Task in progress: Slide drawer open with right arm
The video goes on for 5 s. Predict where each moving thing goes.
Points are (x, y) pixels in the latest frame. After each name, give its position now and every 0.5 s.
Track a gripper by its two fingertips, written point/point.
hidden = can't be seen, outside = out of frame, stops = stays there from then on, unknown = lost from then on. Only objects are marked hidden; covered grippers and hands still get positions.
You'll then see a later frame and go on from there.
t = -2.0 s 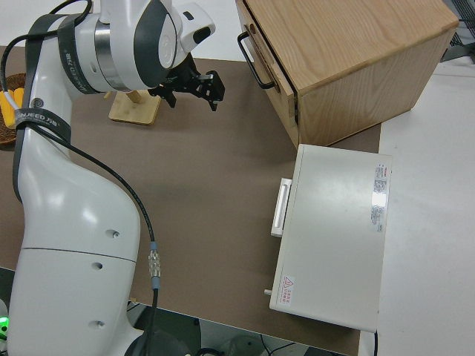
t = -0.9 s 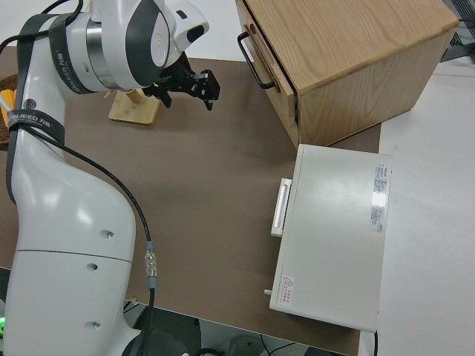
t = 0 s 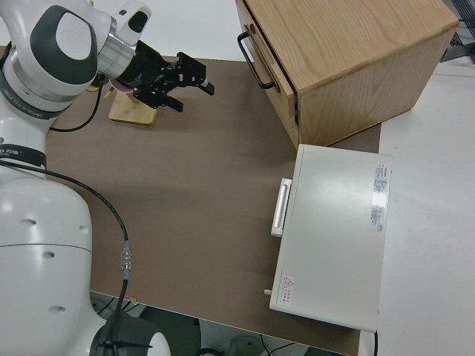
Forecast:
robot's right gripper: (213, 93)/(184, 109) (214, 80)/(194, 105) (214, 64)/(205, 95) (218, 52)/(216, 83) (228, 44)/(231, 74) (241, 47)/(244, 73) (254, 47)/(257, 69) (261, 52)/(262, 60) (260, 52)/(261, 60) (252, 51)/(253, 66) (254, 54)/(254, 59)

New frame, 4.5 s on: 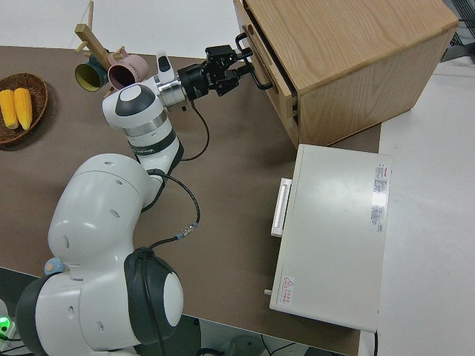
wooden drawer with black handle: (314, 42) (309, 44) (303, 47) (290, 52) (270, 61) (251, 69) (233, 77) (231, 79) stops
small green box: hidden hidden (275, 76) (262, 81) (241, 89) (221, 98) (201, 106) (198, 109) stops
robot's right gripper: (252, 51)/(254, 65) (254, 54)/(254, 59) (245, 58)/(245, 63) (216, 70)/(218, 74) (190, 80)/(191, 85) (167, 90)/(169, 94) (161, 93)/(163, 97) (151, 88)/(158, 104) (146, 86)/(157, 109) (145, 93)/(147, 114) (139, 101)/(128, 116)

